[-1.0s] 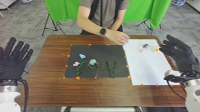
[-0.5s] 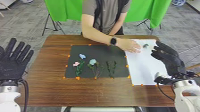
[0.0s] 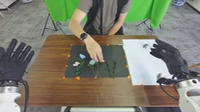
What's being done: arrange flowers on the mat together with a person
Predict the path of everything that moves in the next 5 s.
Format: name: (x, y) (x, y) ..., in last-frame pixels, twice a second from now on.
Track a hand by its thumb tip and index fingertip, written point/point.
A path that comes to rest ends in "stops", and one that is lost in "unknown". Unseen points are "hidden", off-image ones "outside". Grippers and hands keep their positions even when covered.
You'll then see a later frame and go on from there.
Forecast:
large white flower: (156, 50) hidden hidden (156, 50) hidden (154, 51) (149, 52) (138, 50) (127, 54) (115, 58) (110, 61)
left robot hand: (2, 48)/(15, 40) (1, 48)/(14, 39) (2, 49)/(16, 41) (6, 51)/(21, 43) (10, 53)/(23, 46) (11, 55)/(25, 48) (12, 56)/(26, 49) (13, 55)/(27, 48) (13, 56)/(27, 49) (12, 57)/(26, 50) (10, 57)/(25, 51)
right robot hand: (150, 53)/(156, 40) (147, 53)/(150, 40) (149, 54)/(150, 42) (142, 58)/(148, 46) (142, 55)/(147, 45) (149, 55)/(154, 47) (151, 55)/(153, 49) (140, 53)/(141, 48) (128, 56)/(129, 51) (117, 60)/(117, 54) (112, 61)/(112, 54)
human hand with wristwatch: (99, 60)/(103, 61) (92, 36)/(94, 38) (84, 34)/(82, 36) stops

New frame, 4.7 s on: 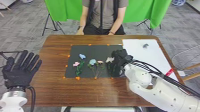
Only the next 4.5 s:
dark blue-grey flower: (146, 46) (146, 46) (146, 46) hidden (146, 46) hidden hidden hidden hidden (118, 67)
left robot hand: (11, 57)/(26, 51) (10, 57)/(24, 51) (9, 56)/(24, 50) (8, 55)/(23, 48) stops
right robot hand: (112, 62)/(112, 56) (112, 61)/(112, 52) (118, 54)/(118, 45) (133, 45)/(136, 36) (143, 49)/(148, 36) (143, 52)/(149, 40) (144, 56)/(150, 43) (143, 57)/(149, 44) (142, 56)/(148, 44) (141, 56)/(147, 44)
human hand with wristwatch: (84, 34)/(82, 36) (84, 34)/(82, 36) (84, 34)/(82, 36) (84, 34)/(82, 36) (92, 36)/(90, 38) (113, 40)/(113, 40) (133, 44)/(135, 43) (127, 39)/(129, 38) (104, 28)/(105, 27) (89, 22)/(91, 20)

